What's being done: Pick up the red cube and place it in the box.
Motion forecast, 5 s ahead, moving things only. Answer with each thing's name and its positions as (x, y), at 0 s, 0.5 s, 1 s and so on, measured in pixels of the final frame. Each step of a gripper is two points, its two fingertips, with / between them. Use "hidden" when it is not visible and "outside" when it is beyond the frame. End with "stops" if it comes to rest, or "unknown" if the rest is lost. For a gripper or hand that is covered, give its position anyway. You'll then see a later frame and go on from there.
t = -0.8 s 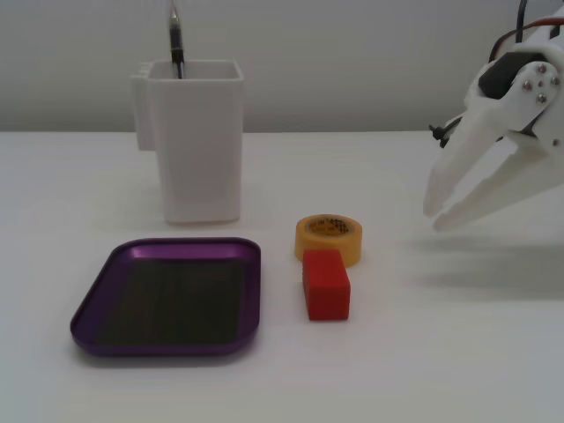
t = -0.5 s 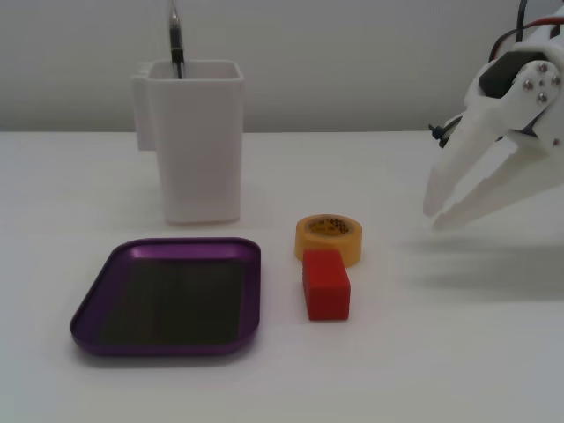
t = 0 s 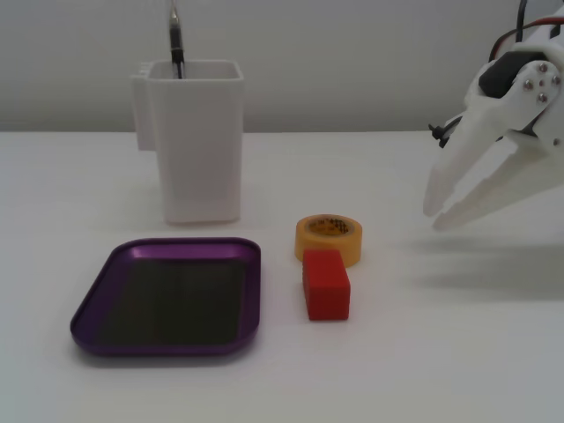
red block: (326, 285) (326, 285) (326, 285) (326, 285) (322, 271) (316, 269) (309, 270) (301, 271) (296, 270) (296, 270) (304, 272)
gripper: (457, 260)/(457, 260) (428, 179)/(428, 178) (400, 131)/(395, 126) (372, 225)/(338, 220) (377, 280)/(342, 281) (334, 227)/(296, 223) (347, 211)/(312, 205) (382, 253)/(336, 248) (367, 232)/(321, 225) (351, 225)/(307, 216) (362, 252)/(319, 246)

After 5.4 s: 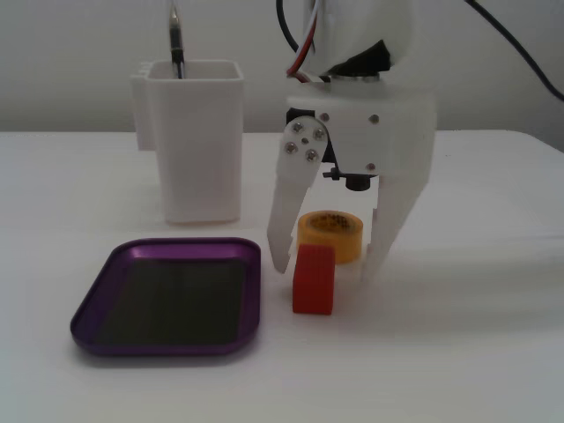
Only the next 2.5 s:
red block: (314, 279) (322, 282) (294, 255) (236, 217) (225, 239) (213, 262)
gripper: (362, 270)/(315, 263) (354, 269)/(336, 266) (356, 255)/(343, 254) (252, 194)/(241, 188) (240, 243)/(229, 238) (249, 240)/(215, 230)

